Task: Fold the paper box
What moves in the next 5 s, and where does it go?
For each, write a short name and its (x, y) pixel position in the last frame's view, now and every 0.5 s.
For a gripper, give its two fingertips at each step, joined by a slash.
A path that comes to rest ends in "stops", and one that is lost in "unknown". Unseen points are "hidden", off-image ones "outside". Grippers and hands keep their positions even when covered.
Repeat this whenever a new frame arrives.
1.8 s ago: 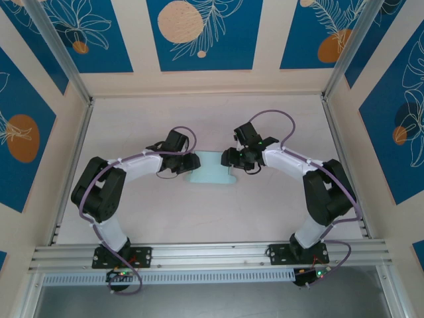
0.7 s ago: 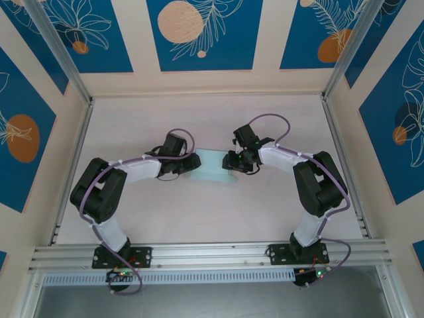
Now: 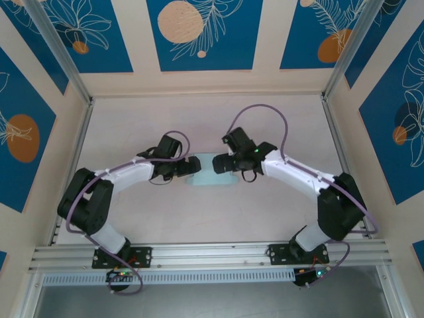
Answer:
light blue paper box: (212, 169) (212, 169) (212, 168) (212, 166) (209, 168) (206, 177) (214, 181) (212, 173) (209, 165) (207, 162) (206, 162)
robot's left gripper: (177, 173)/(197, 168) (164, 172)/(182, 162) (165, 174)/(182, 164) (162, 174)/(179, 163) (159, 171)/(175, 159) (154, 168)/(170, 156) (155, 175)/(170, 163) (157, 169)/(172, 157) (157, 165)/(172, 153) (157, 161)/(172, 149) (166, 143)/(177, 147)
robot's right gripper: (218, 165)/(236, 161) (212, 195)/(224, 177) (212, 191)/(218, 177) (206, 177)/(207, 176) (204, 171)/(204, 170) (208, 175)/(209, 174) (211, 166)/(211, 166) (207, 165)/(207, 165) (204, 154)/(204, 154) (203, 152)/(203, 151) (201, 151)/(201, 150)

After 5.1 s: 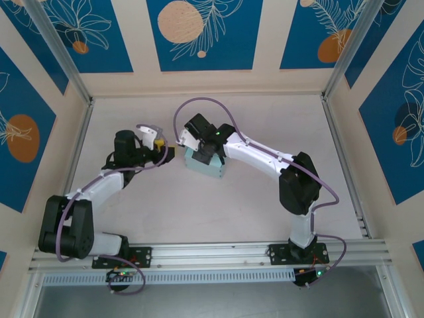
light blue paper box: (205, 162) (204, 162) (203, 162) (203, 162) (203, 163) (201, 166) (200, 168) (200, 170) (199, 168) (199, 167) (199, 164)
robot's left gripper: (167, 142)/(176, 147) (175, 146)/(179, 151) (179, 144)/(182, 148) (180, 146)/(182, 149) (179, 148)/(181, 150) (177, 151)/(180, 155) (177, 155)/(180, 157) stops
robot's right gripper: (201, 151)/(201, 150) (199, 151)/(199, 150) (198, 151)/(198, 150) (198, 151)/(198, 150) (198, 150)/(198, 150) (197, 155)/(197, 155) (196, 157)/(196, 157) (195, 157)/(195, 156) (195, 162)/(201, 150) (217, 147)/(227, 141) (226, 157)/(236, 153)

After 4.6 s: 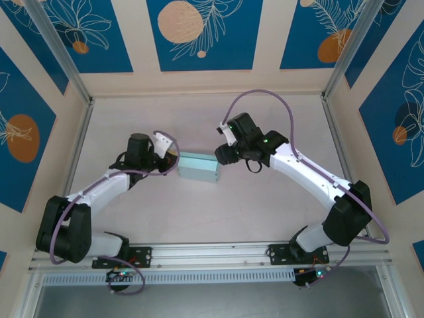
light blue paper box: (199, 167) (199, 163) (200, 160) (201, 160) stops
robot's right gripper: (220, 154)/(231, 148) (224, 157)/(234, 152) (218, 150)/(227, 144) (217, 148)/(225, 140) (216, 147)/(223, 141) (220, 146)/(224, 143) (221, 148)/(223, 147) (220, 147)/(222, 146) stops

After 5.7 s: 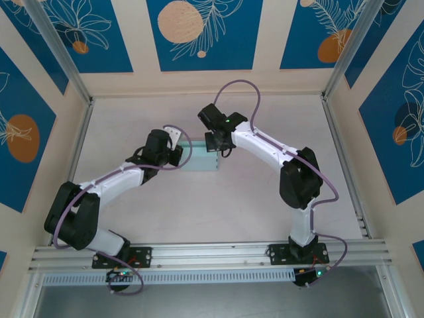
light blue paper box: (199, 156) (199, 156) (200, 158) (200, 160) (199, 160) (196, 160) (192, 161) (188, 162) (185, 164) (183, 165) (182, 167)
robot's left gripper: (180, 148)/(180, 148) (180, 148)/(180, 148) (180, 148)/(180, 148) (182, 149)/(182, 149) (181, 149)/(181, 149) (180, 149)/(180, 149) (179, 149)/(180, 149) (172, 150)/(179, 152) (166, 149)/(178, 151) (159, 151)/(178, 150) (157, 154)/(171, 151)
robot's right gripper: (217, 146)/(217, 145) (216, 146)/(217, 146) (216, 151)/(219, 150) (218, 153)/(220, 153) (218, 154)/(218, 153) (214, 156)/(215, 156) (214, 157)/(214, 157) (210, 157)/(211, 157) (206, 156)/(206, 156) (204, 156)/(204, 155) (202, 156)/(203, 156)

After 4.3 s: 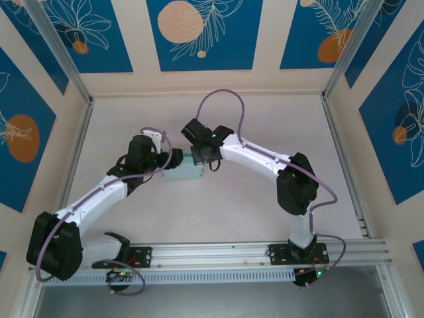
robot's left gripper: (162, 151)/(180, 152) (157, 152)/(173, 149) (157, 157)/(169, 153) (158, 158)/(168, 154) (158, 159)/(168, 155) (158, 159)/(166, 156) (158, 160)/(165, 156) (158, 161)/(165, 158) (159, 163)/(166, 161) (159, 164)/(166, 161) (151, 171)/(164, 167)
robot's right gripper: (204, 156)/(205, 156) (203, 156)/(204, 155) (201, 156)/(201, 156) (200, 156)/(201, 156) (199, 157)/(200, 157) (197, 159)/(199, 159) (191, 166)/(198, 163) (188, 164)/(198, 162) (193, 156)/(204, 155) (195, 165)/(203, 165) (195, 165)/(200, 165)

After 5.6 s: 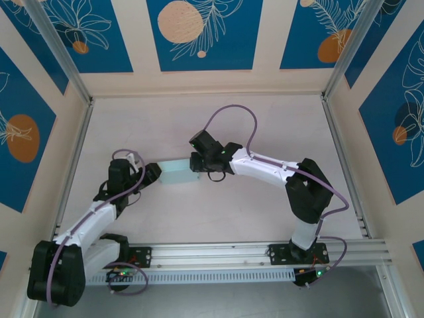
light blue paper box: (180, 172) (179, 171) (180, 171) (180, 171) (180, 174) (182, 176) (183, 176) (195, 169) (207, 162) stops
robot's left gripper: (152, 172)/(159, 168) (156, 170)/(159, 168) (156, 170)/(159, 168) (157, 170)/(160, 168) (161, 178)/(164, 177) (158, 195)/(165, 193) (161, 184)/(172, 178) (178, 175)/(188, 170) (185, 163)/(197, 157) (137, 152)/(159, 148) (124, 158)/(149, 158)
robot's right gripper: (194, 164)/(199, 164) (194, 164)/(200, 164) (193, 164)/(203, 164) (190, 167)/(198, 167) (196, 174)/(203, 172) (200, 184)/(207, 182) (197, 167)/(209, 166) (205, 164)/(216, 165) (215, 157)/(226, 160) (247, 148)/(269, 153) (269, 157)/(292, 161)

